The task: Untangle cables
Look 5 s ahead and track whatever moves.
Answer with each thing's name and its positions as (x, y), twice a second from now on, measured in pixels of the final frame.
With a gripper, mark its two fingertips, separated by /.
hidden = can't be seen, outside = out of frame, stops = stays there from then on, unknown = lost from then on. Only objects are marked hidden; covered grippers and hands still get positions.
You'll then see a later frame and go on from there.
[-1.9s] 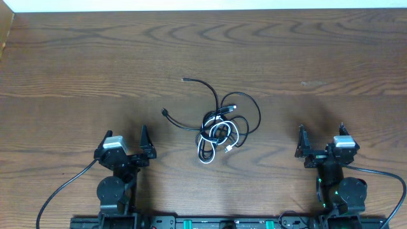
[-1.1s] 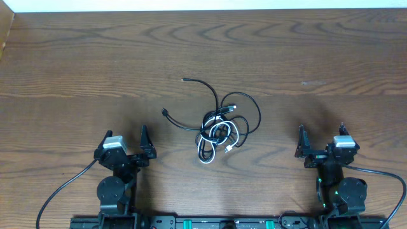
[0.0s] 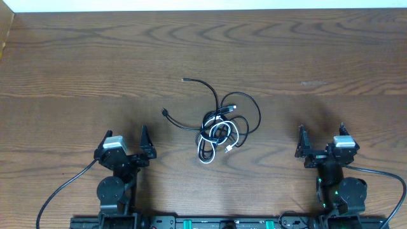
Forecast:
robot's left gripper: (112, 131)/(145, 127) (112, 131)/(145, 127) (112, 131)/(145, 127) (112, 131)/(145, 127) (113, 131)/(145, 127) (117, 133)/(148, 129) (126, 118)/(156, 116) (168, 96)/(195, 103) (188, 100)/(213, 113) (187, 102)/(212, 115) (190, 109)/(215, 121)

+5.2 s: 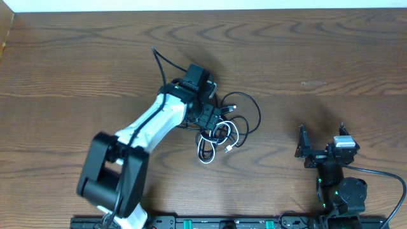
black cable: (218, 119) (218, 119) (218, 119) (218, 119) (217, 119) (215, 121) (212, 115) (216, 96) (216, 75) (215, 73) (214, 72)
white cable: (216, 138) (216, 139) (216, 139) (216, 139) (216, 139) (214, 140) (211, 134) (219, 117) (215, 102) (216, 98) (218, 94)
robot's left gripper: (191, 111)/(216, 122) (192, 112)/(217, 122) (183, 111)/(209, 122) (185, 113)/(210, 124) (187, 115)/(209, 125) (190, 121)/(204, 126) (199, 119)/(200, 120) (212, 88)/(213, 89) (210, 72)/(212, 73) (213, 60)/(214, 61) (212, 60)/(213, 60)
robot's right gripper: (303, 128)/(338, 128) (303, 128)/(338, 128) (303, 128)/(338, 128) (303, 128)/(338, 128) (303, 128)/(338, 128) (303, 128)/(338, 128) (303, 128)/(338, 128) (303, 128)/(338, 128) (303, 128)/(338, 128) (309, 124)/(346, 125) (297, 124)/(333, 118)

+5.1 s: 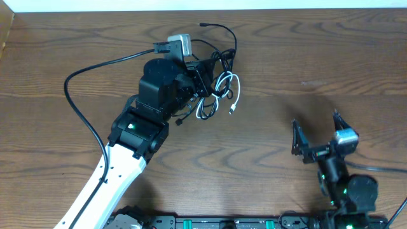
black cable: (214, 71) (217, 73) (220, 75) (224, 66) (225, 64) (230, 65) (236, 67) (242, 69) (246, 73) (252, 75) (261, 66)
white cable: (218, 93) (220, 95) (221, 96) (226, 87) (227, 87) (231, 89) (236, 92) (242, 94) (249, 91) (257, 87) (267, 80)
robot's left gripper: (212, 61)/(214, 60) (220, 67)/(222, 67) (222, 64)/(223, 64) (225, 55)/(226, 55) (228, 54)/(229, 54) (239, 61)/(240, 61) (245, 64)/(246, 64) (239, 74)/(240, 74) (212, 94)/(214, 94) (214, 100)/(226, 99) (222, 89)/(250, 85)
robot's right gripper: (295, 122)/(331, 114) (258, 92)/(279, 73) (246, 90)/(248, 76) (244, 78)/(245, 81) (232, 80)/(235, 85) (234, 76)/(238, 81) (239, 78)/(240, 79) (243, 78)/(243, 78) (255, 75)/(255, 75) (256, 75)/(256, 75) (270, 63)/(270, 63)

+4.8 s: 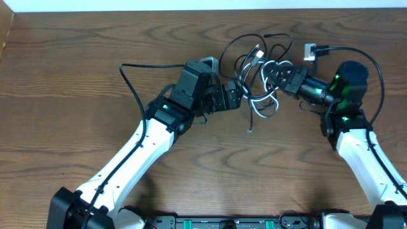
black cable: (257, 72) (267, 57) (270, 48) (270, 45) (268, 45) (264, 48) (259, 52) (244, 57) (225, 60) (225, 56) (231, 51)
white cable: (263, 86) (273, 71) (275, 64) (275, 60) (273, 59) (269, 62) (267, 67) (251, 67) (237, 66) (236, 68) (238, 69)
robot's left gripper: (215, 94)/(244, 91) (235, 79)/(258, 77) (250, 68)/(256, 69) (250, 60)/(266, 70) (245, 54)/(264, 60) (251, 55)/(256, 57) (249, 67)/(252, 68) (228, 70)/(230, 70) (212, 66)/(214, 66) (212, 62)/(214, 62) (226, 60)/(227, 61)
robot's right gripper: (265, 69)/(265, 69) (275, 53)/(275, 53) (284, 45)/(284, 45) (292, 36)/(292, 36) (281, 39)/(281, 39) (275, 41)/(275, 41) (276, 42)/(276, 42) (280, 47)/(280, 47) (298, 40)/(295, 45) (277, 51)/(276, 63) (248, 67)/(251, 72)

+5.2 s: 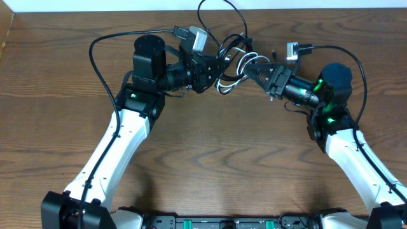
black cable: (233, 48) (239, 53) (245, 57) (245, 57) (245, 61) (251, 65) (263, 57) (261, 51) (259, 52) (261, 54) (262, 56)
white cable: (239, 70) (244, 72) (249, 74) (249, 75) (250, 74) (257, 72) (267, 66) (265, 59) (262, 60) (267, 61) (270, 61)
robot's left gripper: (227, 61)/(228, 62) (242, 71)/(243, 72) (243, 72)/(244, 73) (245, 74)/(246, 76) (228, 74)/(231, 75) (223, 74)/(229, 77) (224, 77)/(230, 78) (229, 81)/(235, 75) (231, 71)/(235, 63) (239, 75)/(244, 68) (246, 79)/(250, 71)
robot's right gripper: (246, 68)/(249, 73) (248, 66)/(251, 70) (250, 63)/(253, 66) (252, 63)/(252, 63) (256, 56)/(256, 56) (272, 48)/(272, 48) (280, 42)/(280, 42) (279, 38)/(279, 38) (275, 40)/(275, 40) stops

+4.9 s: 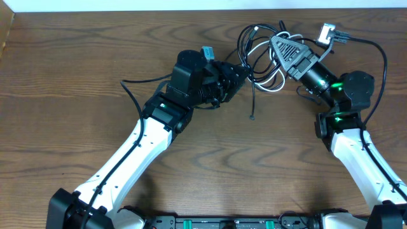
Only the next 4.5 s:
black cable: (261, 55) (262, 58) (263, 60) (263, 57) (258, 56) (257, 73) (254, 71) (250, 72) (245, 75) (217, 69)
white cable: (270, 61) (271, 61) (272, 61) (269, 59) (260, 59) (260, 75) (256, 74) (252, 74) (246, 77) (219, 64)
robot's left gripper: (245, 79)/(250, 71) (252, 83)/(256, 75) (257, 89)/(263, 79) (255, 79)/(255, 78) (237, 66)/(238, 66) (226, 60)/(226, 60) (217, 61)/(228, 57) (225, 60)/(237, 63) (228, 60)/(229, 60) (218, 42)/(219, 42)
robot's right gripper: (272, 40)/(272, 40) (272, 40)/(272, 40) (273, 39)/(273, 39) (273, 39)/(273, 39) (269, 46)/(269, 46) (264, 61)/(264, 61) (263, 55)/(263, 55) (255, 62)/(255, 62) (253, 65)/(253, 65) (250, 76)/(255, 77)

